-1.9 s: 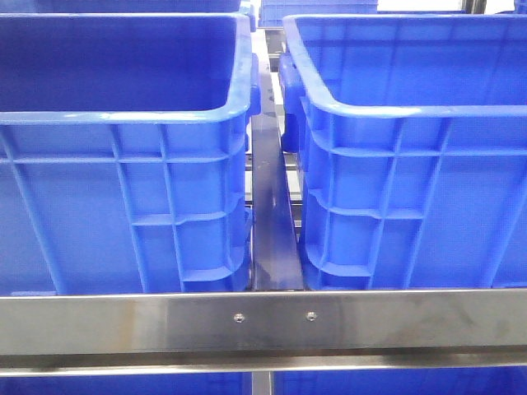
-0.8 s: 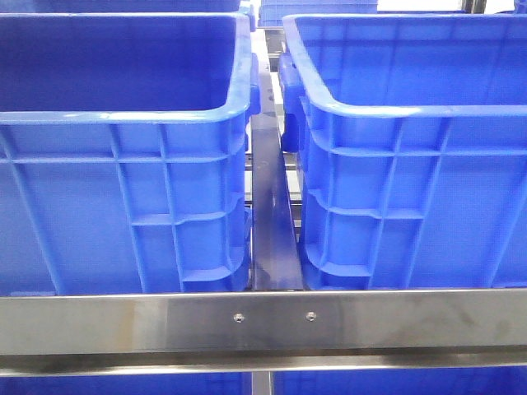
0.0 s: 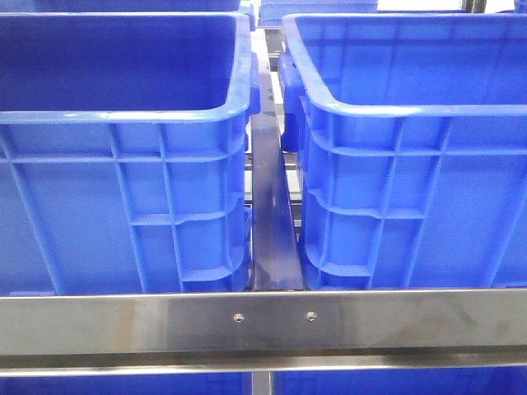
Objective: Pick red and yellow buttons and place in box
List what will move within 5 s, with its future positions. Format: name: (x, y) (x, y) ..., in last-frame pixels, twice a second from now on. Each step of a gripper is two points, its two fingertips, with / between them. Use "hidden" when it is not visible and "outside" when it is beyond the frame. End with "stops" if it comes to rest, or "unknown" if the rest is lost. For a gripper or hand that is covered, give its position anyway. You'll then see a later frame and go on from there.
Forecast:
red mushroom push button: hidden hidden hidden (10, 117) (50, 52) (131, 24) (257, 25) (301, 32) (301, 37) (296, 37) (303, 26)
left gripper: outside (0, 146)/(35, 145) (0, 154)/(21, 157) (5, 114)/(30, 123) (42, 39)/(65, 58) (121, 7)/(142, 27) (248, 6)/(269, 24) (291, 13)/(312, 34) (289, 19)/(308, 43) (287, 23)/(304, 48) (274, 14)/(274, 34)
right gripper: outside outside outside outside outside outside outside outside outside (353, 0)/(358, 41) (345, 0)/(359, 19)

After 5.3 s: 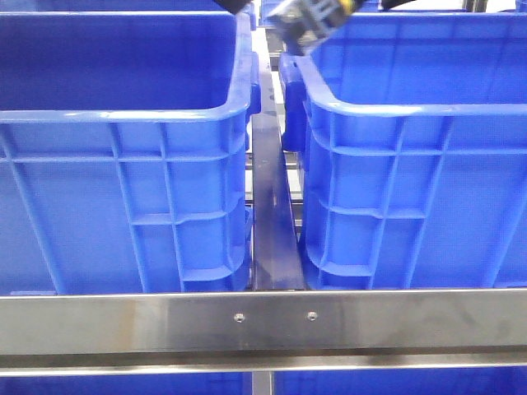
red mushroom push button: (323, 13) (431, 2) (436, 62) (419, 97) (414, 114) (411, 114) stops
left gripper: (259, 0)/(236, 13) (235, 0)/(198, 12) (237, 0)/(203, 7) (238, 0)/(206, 5) (239, 0)/(207, 5) (239, 0)/(207, 5) (206, 0)/(200, 7) (120, 16)/(167, 25) (38, 55)/(116, 61) (31, 134)/(110, 137) (53, 159)/(106, 165)
right gripper: (362, 0)/(382, 7) outside (434, 35)/(465, 45) (410, 76)/(439, 82) (403, 95)/(434, 100) (396, 88)/(440, 93) (390, 80)/(445, 84) outside outside outside outside

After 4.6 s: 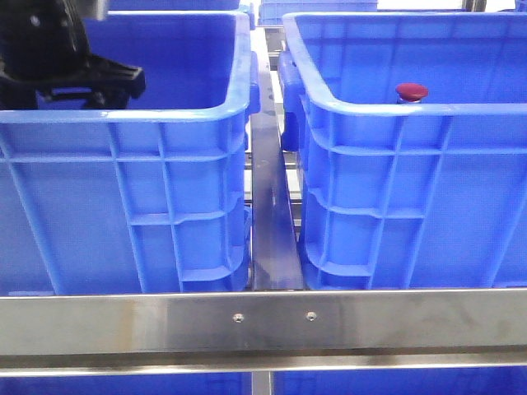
yellow mushroom push button: hidden hidden hidden (109, 44) (186, 9) (238, 3) (270, 6) (268, 2) (310, 0) (454, 12) (480, 64)
left gripper: (33, 152)/(111, 155) (58, 161)/(104, 167) (72, 165)/(100, 173) (96, 63)/(123, 83) outside outside (263, 0)/(288, 10) (261, 0)/(286, 6) outside outside outside

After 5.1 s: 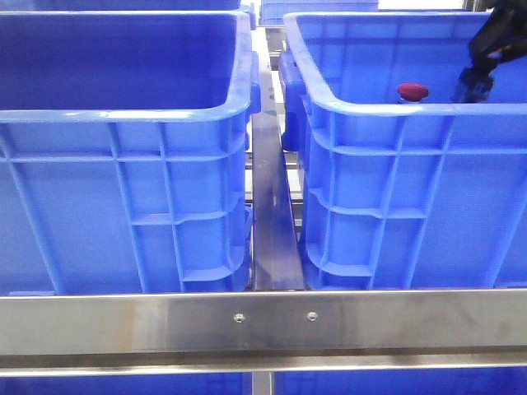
yellow mushroom push button: (479, 77) (458, 114) (455, 115) (450, 116) stops
right gripper: (472, 53)/(500, 61) (440, 97)/(472, 102) (435, 98)/(479, 102) (439, 87)/(484, 90) (486, 47)/(518, 50) outside outside outside outside outside outside

